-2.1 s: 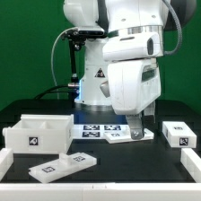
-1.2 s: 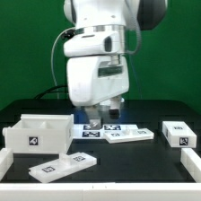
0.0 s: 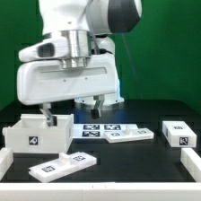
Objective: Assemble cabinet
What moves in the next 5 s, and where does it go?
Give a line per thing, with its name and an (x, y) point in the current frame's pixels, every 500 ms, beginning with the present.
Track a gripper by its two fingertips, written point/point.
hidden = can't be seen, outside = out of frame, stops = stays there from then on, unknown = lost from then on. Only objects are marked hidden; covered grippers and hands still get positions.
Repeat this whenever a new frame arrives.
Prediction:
white cabinet body: (39, 134) (39, 134) (39, 134) (39, 134) (39, 134) (39, 134) (40, 134) (47, 133) (62, 126) (86, 120) (102, 123)
gripper: (55, 125)/(92, 119) (54, 119)/(94, 116) (47, 117)/(85, 116) (51, 119)/(88, 118) (54, 123)/(91, 122) (51, 132)/(85, 132) (59, 134)/(81, 133) (68, 133)/(72, 133) (80, 123)/(84, 123) (104, 125)/(108, 126) (119, 125)/(123, 126)

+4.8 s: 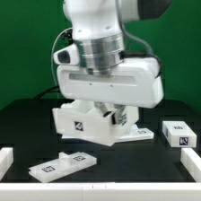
white cabinet body: (95, 120) (112, 127) (130, 134) (138, 138) (147, 141) (148, 141) (149, 143) (156, 148) (161, 152) stops
gripper: (107, 124)/(111, 125) (132, 134)/(136, 135) (135, 138)/(139, 140) (143, 146)/(147, 148) (150, 152)/(153, 155) (150, 153)/(153, 156) (137, 154)/(139, 157) (141, 161)/(142, 165) (146, 167)/(147, 170) stops

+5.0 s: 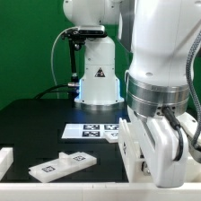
white cabinet body: (160, 152) (160, 150) (159, 157) (161, 159) (162, 161) (164, 162) stops
gripper: (146, 167)/(148, 171) (146, 166)/(147, 170) (149, 172)/(151, 175) (149, 174)/(150, 176) (149, 174)/(150, 177) (148, 168)/(153, 181) (143, 139)/(157, 158) (142, 139)/(157, 158) (140, 131)/(161, 145) (137, 132)/(167, 143) (132, 127)/(175, 134)

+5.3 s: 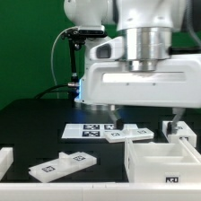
gripper: (121, 130)/(166, 133) (127, 131)/(173, 132) (121, 124)/(163, 123) (117, 124)/(157, 121) (114, 126)/(153, 124) (115, 132)/(149, 130) (111, 130)/(143, 127) (109, 131)/(140, 128) (106, 131)/(137, 129) (114, 133)/(143, 131) (123, 132)/(135, 132)

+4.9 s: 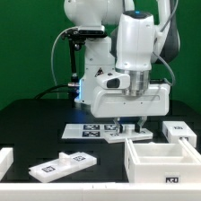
white cabinet door with handle: (128, 135) (128, 134) (131, 122) (135, 125) (136, 128) (142, 125) (147, 125) (151, 126) (157, 128) (160, 129) (161, 130)
gripper: (119, 132)/(138, 132) (126, 131)/(129, 131) (126, 117)/(129, 117) (135, 123)/(138, 122) (131, 126)/(133, 125) (138, 122)/(138, 122) (146, 122)/(145, 121) (150, 122)/(149, 121) (154, 125)/(153, 124) (159, 126)/(158, 125) (158, 127)/(158, 126)

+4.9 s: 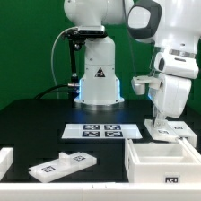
white cabinet door with handle: (161, 130) (162, 132) (163, 133) (167, 138) (168, 140) (171, 144) (173, 149) (174, 151) stops
gripper: (158, 127)/(158, 126) (161, 129)/(160, 128) (161, 130)/(160, 129) (165, 134)/(164, 133) (166, 135)/(165, 134) (173, 143)/(172, 142) (173, 146)/(172, 145) (173, 142)/(167, 134) (167, 129)/(157, 116) (143, 132)/(143, 118) (113, 133)/(123, 118)

